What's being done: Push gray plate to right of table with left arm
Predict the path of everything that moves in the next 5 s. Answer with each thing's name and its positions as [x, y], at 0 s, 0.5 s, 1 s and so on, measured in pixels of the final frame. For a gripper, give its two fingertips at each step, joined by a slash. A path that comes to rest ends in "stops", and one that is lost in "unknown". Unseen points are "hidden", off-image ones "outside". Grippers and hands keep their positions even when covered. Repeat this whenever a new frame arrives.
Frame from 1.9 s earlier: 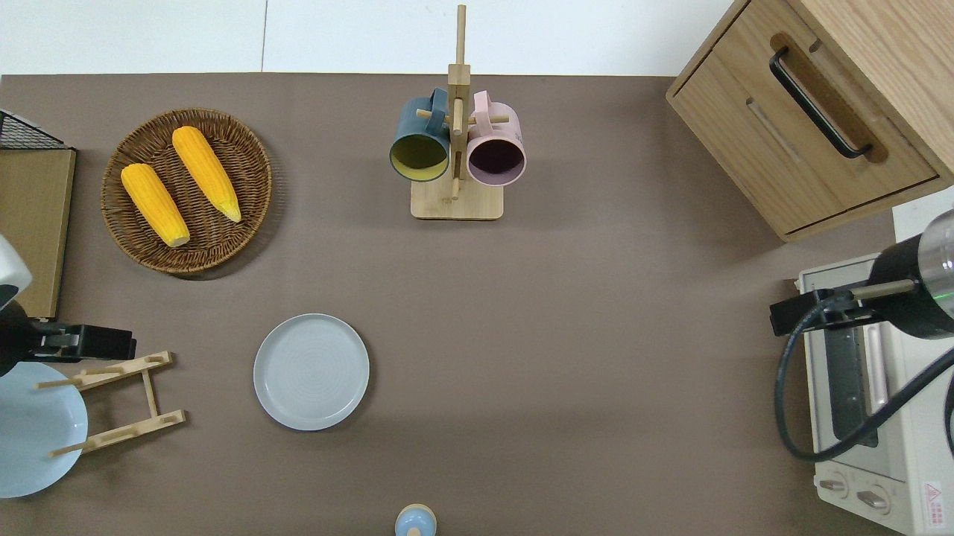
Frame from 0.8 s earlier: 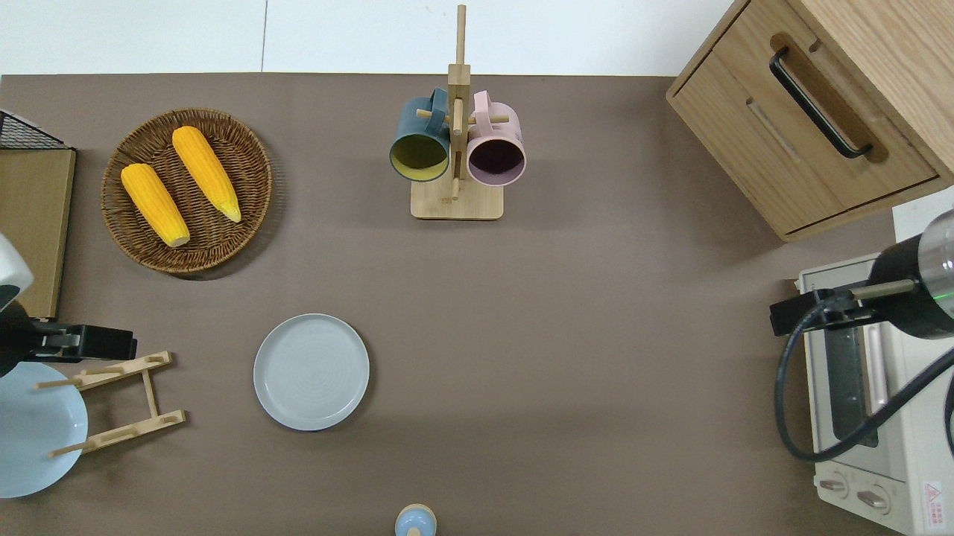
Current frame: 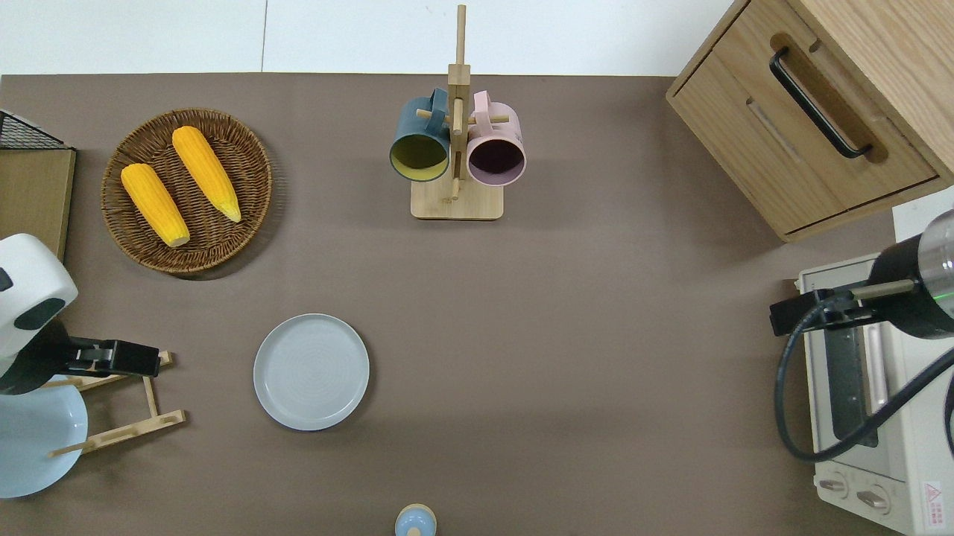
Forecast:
gray plate: [312, 372] [312, 372] [312, 372] [312, 372] [312, 372] [312, 372] [312, 372] [315, 374] [329, 380] [360, 383] [402, 379]
robot's left gripper: [155, 369]/[77, 367] [184, 385]/[111, 384] [219, 388]/[154, 389] [259, 387]/[199, 388] [275, 391]/[220, 393] [283, 392]/[230, 393] [288, 390]/[241, 392] [271, 387]/[264, 387] [273, 386]/[268, 386] [309, 384]/[303, 384] [351, 384]/[345, 385]

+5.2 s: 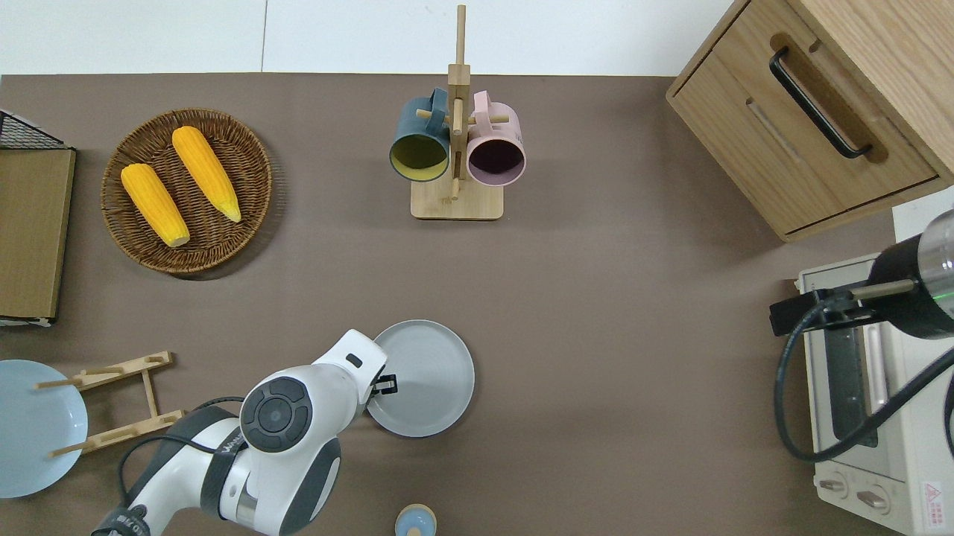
gray plate: [419, 378] [464, 380] [508, 381] [551, 382] [582, 380] [586, 378] stops
robot's left gripper: [368, 384]/[363, 384] [413, 384]/[408, 385] [455, 390]/[450, 391] [497, 394]/[492, 395] [530, 390]/[525, 392] [537, 388]/[532, 389] [564, 380]/[526, 389] [567, 378]/[517, 390] [550, 371]/[500, 384] [510, 350]/[458, 362] [468, 340]/[413, 350]

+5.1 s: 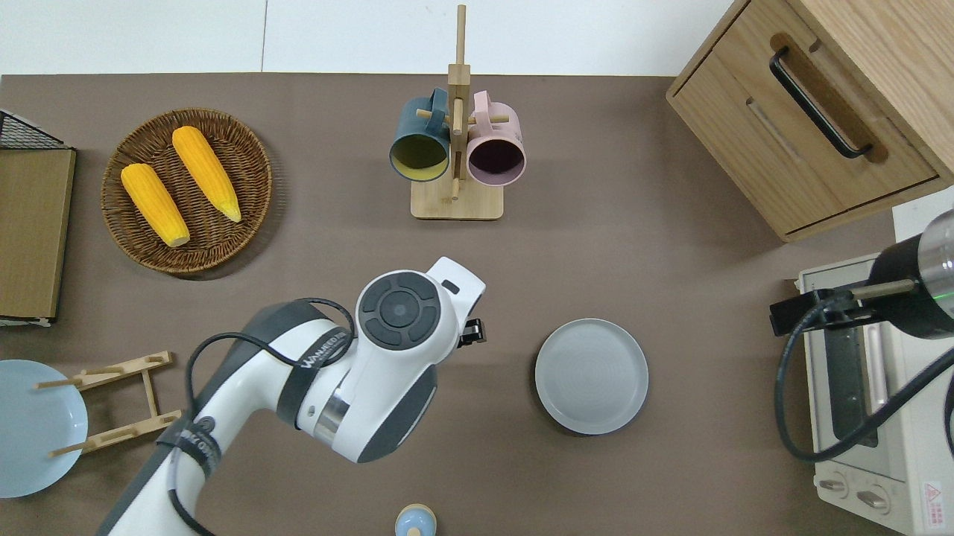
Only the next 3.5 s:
robot's left gripper: [461, 340]/[405, 349] [401, 339]/[340, 345] [355, 343]/[290, 347] [281, 348]/[212, 349] [197, 360]/[125, 359] [152, 362]/[77, 359] [144, 351]/[66, 347] [143, 344]/[65, 340]

